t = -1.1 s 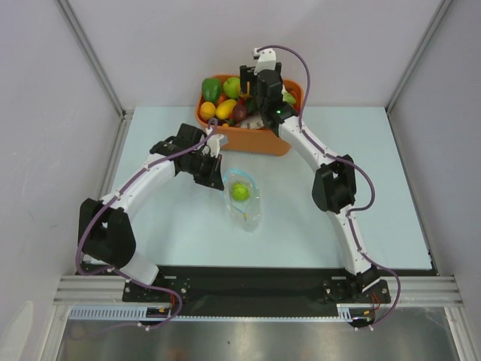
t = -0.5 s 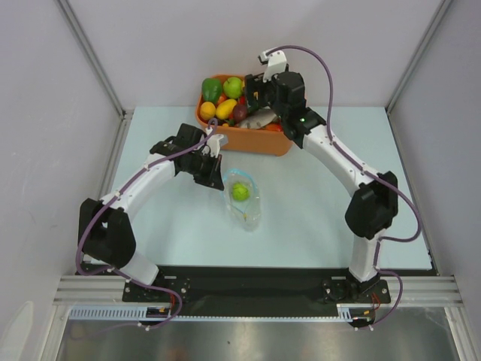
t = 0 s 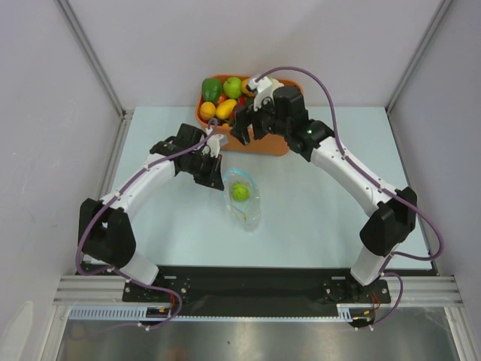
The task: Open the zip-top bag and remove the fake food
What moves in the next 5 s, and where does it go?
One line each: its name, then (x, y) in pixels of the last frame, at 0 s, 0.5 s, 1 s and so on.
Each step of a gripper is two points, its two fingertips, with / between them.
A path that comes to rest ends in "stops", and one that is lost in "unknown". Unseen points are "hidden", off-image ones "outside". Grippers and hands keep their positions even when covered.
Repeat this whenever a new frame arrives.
round green fake fruit: (240, 192) (240, 192) (240, 192) (242, 190) (241, 187) (238, 186) (238, 185) (239, 186) (240, 181) (258, 168) (275, 133)
robot's right gripper: (230, 132)/(247, 120) (225, 183)/(232, 176) (231, 203)/(239, 198) (235, 198)/(247, 193) (228, 190)/(246, 183) (225, 191)/(241, 184) (227, 190)/(238, 184) (235, 184)/(246, 179) (233, 184)/(244, 180) (246, 179)/(256, 173) (282, 122)/(296, 119)

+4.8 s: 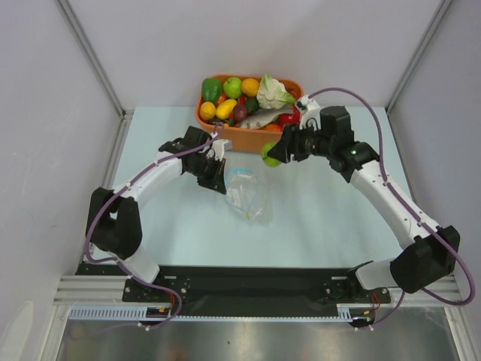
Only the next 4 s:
clear zip-top bag with blue zipper: (248, 196) (249, 197) (249, 198) (249, 199) (248, 199) (245, 200) (236, 208) stops
round green fake fruit: (272, 154) (279, 103) (271, 89) (257, 103) stops
robot's left gripper: (225, 192)/(225, 192) (225, 193)/(225, 193) (225, 193)/(225, 193) (225, 194)/(225, 194) (225, 193)/(225, 193) (220, 188)/(228, 190) (200, 162)/(222, 165) (179, 145)/(204, 146) (171, 147)/(198, 147)
robot's right gripper: (269, 153)/(281, 149) (287, 81)/(302, 79) (264, 96)/(276, 95) (254, 101)/(267, 100) (252, 103)/(273, 101) (278, 111)/(303, 107) (311, 153)/(338, 154) (324, 165)/(351, 168) (325, 167)/(353, 170)

